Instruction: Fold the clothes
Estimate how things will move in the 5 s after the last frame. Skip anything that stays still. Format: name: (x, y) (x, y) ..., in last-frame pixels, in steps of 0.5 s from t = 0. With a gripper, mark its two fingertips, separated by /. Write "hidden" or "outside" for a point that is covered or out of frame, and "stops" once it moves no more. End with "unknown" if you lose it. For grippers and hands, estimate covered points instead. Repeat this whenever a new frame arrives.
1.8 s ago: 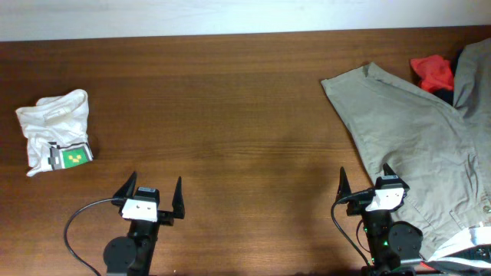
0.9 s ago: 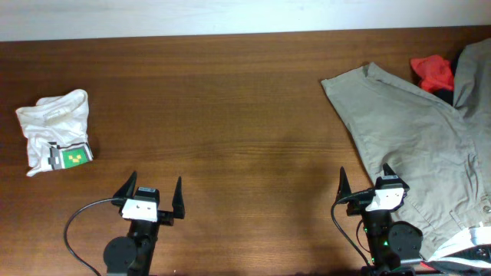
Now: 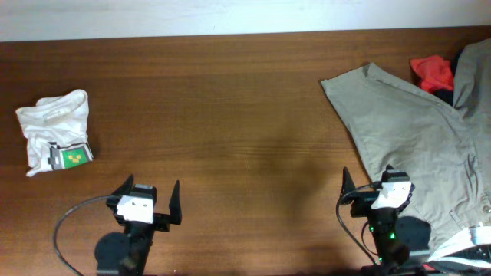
olive green shorts: (430, 150) (430, 150) (431, 150) (350, 146) (334, 146) (334, 146) (292, 144) (282, 143) (252, 146) (207, 150) (207, 150)
robot's left gripper: (134, 177)/(176, 182) (148, 157)/(188, 165) (149, 157)/(188, 166) (153, 155)/(192, 165) (205, 165)/(227, 159) (197, 162)/(212, 142) (136, 70)/(152, 44) (216, 221)/(249, 205) (201, 212)/(201, 212) (129, 163)/(162, 140) (167, 163)/(205, 152)
robot's right gripper: (346, 169)/(387, 166) (342, 150)/(372, 147) (359, 123)/(359, 123) (248, 124)/(273, 114) (303, 120)/(345, 112) (304, 125)/(346, 117) (305, 127)/(347, 119) (331, 123)/(374, 120) (332, 127)/(375, 125) (321, 131)/(361, 130) (325, 146)/(346, 158)

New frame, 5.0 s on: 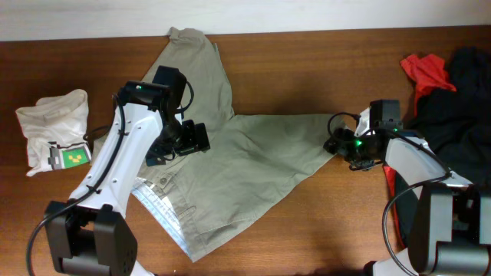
olive green shorts: (207, 150) (207, 150) (235, 154) (222, 148) (209, 142) (204, 140) (205, 140) (231, 128) (247, 135) (224, 140) (216, 140)
robot's left gripper: (167, 163)/(205, 152) (168, 167)/(206, 156) (173, 188)/(199, 171) (167, 202)/(167, 202) (132, 181)/(165, 160) (182, 258)/(195, 222) (171, 251)/(184, 216) (179, 196)/(179, 196) (148, 155)/(148, 155) (107, 155)/(135, 135) (148, 188)/(180, 173)
robot's right gripper: (325, 146)/(346, 158) (338, 155)/(338, 155) (369, 169)/(370, 169) (368, 171)/(368, 171) (333, 159)/(334, 159) (336, 160)/(336, 160) (336, 163)/(336, 163) (378, 154)/(378, 154) (392, 94)/(392, 94) (292, 77)/(314, 71) (285, 132)/(304, 131)

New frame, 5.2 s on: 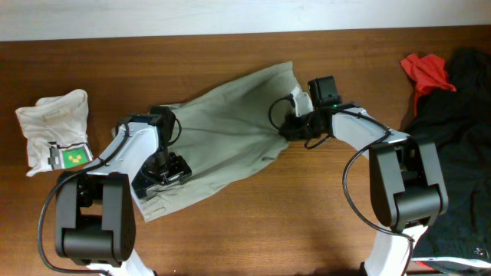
olive green shorts: (215, 140) (258, 139) (258, 139) (258, 139) (254, 141) (247, 148) (247, 150) (248, 123) (249, 97) (265, 97) (267, 115)
robot's left gripper: (149, 199)/(181, 184) (158, 185)/(192, 171) (170, 142)/(196, 125) (159, 104)/(187, 98) (189, 123)/(189, 123) (184, 133)/(184, 133) (184, 135)/(184, 135) (161, 89)/(161, 89) (146, 50)/(146, 50) (176, 40)/(176, 40) (193, 174)/(193, 174)
robot's right gripper: (283, 133)/(284, 133) (336, 129)/(363, 135) (335, 125)/(371, 130) (335, 128)/(371, 132) (336, 128)/(370, 132) (294, 69)/(318, 79) (298, 74)/(312, 88) (377, 60)/(377, 60) (421, 45)/(421, 45) (404, 44)/(404, 44) (381, 153)/(381, 153)

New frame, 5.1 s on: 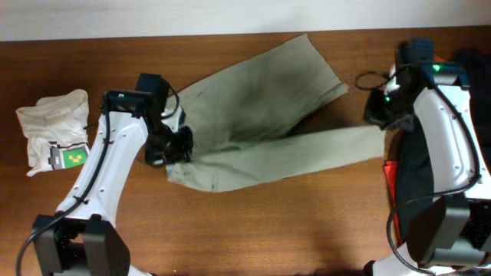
olive green shorts: (267, 120) (247, 111) (250, 117) (259, 126) (268, 136) (270, 138) (272, 138) (275, 139) (293, 108) (291, 108) (289, 110)
robot's left gripper: (188, 162)/(188, 162) (153, 108)/(153, 108) (112, 127)/(140, 105) (143, 149)/(173, 131) (145, 162)/(179, 149) (166, 120)/(192, 116) (183, 111)/(183, 111) (183, 112)/(183, 112) (191, 79)/(191, 79) (179, 89)/(205, 87) (187, 104)/(207, 102)
robot's right gripper: (375, 125)/(375, 125) (317, 45)/(318, 45) (310, 91)/(334, 94) (294, 98)/(311, 100) (346, 160)/(346, 161) (339, 129)/(377, 138) (339, 90)/(363, 98) (350, 106)/(350, 106) (403, 56)/(403, 56) (377, 57)/(409, 71) (344, 93)/(374, 103)

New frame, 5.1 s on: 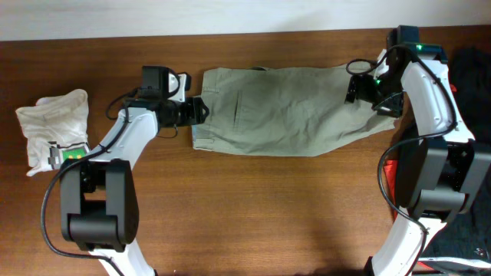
olive green shorts: (289, 110) (289, 110) (286, 115) (270, 135) (261, 141) (259, 143) (262, 148) (252, 156) stops
robot's left gripper: (190, 113)/(209, 111) (194, 124)/(214, 122) (211, 132)/(212, 131) (181, 181)/(199, 175) (152, 128)/(178, 120) (168, 119)/(190, 112) (193, 139)/(193, 139) (147, 146)/(166, 138) (170, 163)/(170, 163) (162, 146)/(166, 144) (141, 173)/(164, 153)
robot's right gripper: (346, 101)/(377, 112) (350, 125)/(385, 135) (350, 127)/(385, 137) (358, 147)/(396, 155) (358, 146)/(396, 154) (358, 146)/(396, 153) (346, 112)/(380, 122) (329, 102)/(360, 107) (332, 115)/(360, 116) (332, 127)/(361, 128) (332, 128)/(362, 129)

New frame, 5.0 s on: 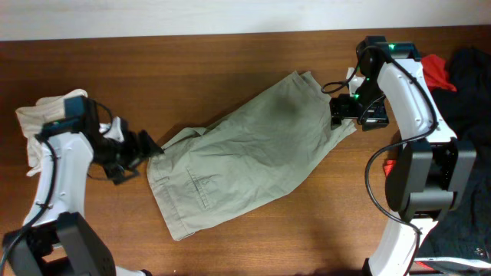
olive green shorts: (249, 157) (249, 157) (222, 153) (203, 149) (199, 152) (193, 156) (204, 165) (210, 170) (213, 174) (218, 177) (226, 175)
robot's left gripper: (141, 173)/(164, 153) (172, 195)/(184, 185) (142, 162)/(142, 162) (140, 149)/(140, 149) (140, 135)/(140, 135) (141, 118)/(141, 118) (182, 121)/(182, 121) (225, 156)/(241, 154) (165, 100)/(186, 97) (162, 161)/(186, 157) (172, 116)/(201, 108)
robot's right gripper: (332, 128)/(362, 129) (332, 128)/(362, 130) (300, 134)/(303, 133) (200, 183)/(202, 182) (206, 163)/(207, 162) (178, 194)/(180, 193) (262, 150)/(264, 150) (298, 152)/(300, 152) (245, 174)/(245, 174) (283, 174)/(284, 173) (303, 134)/(323, 132)

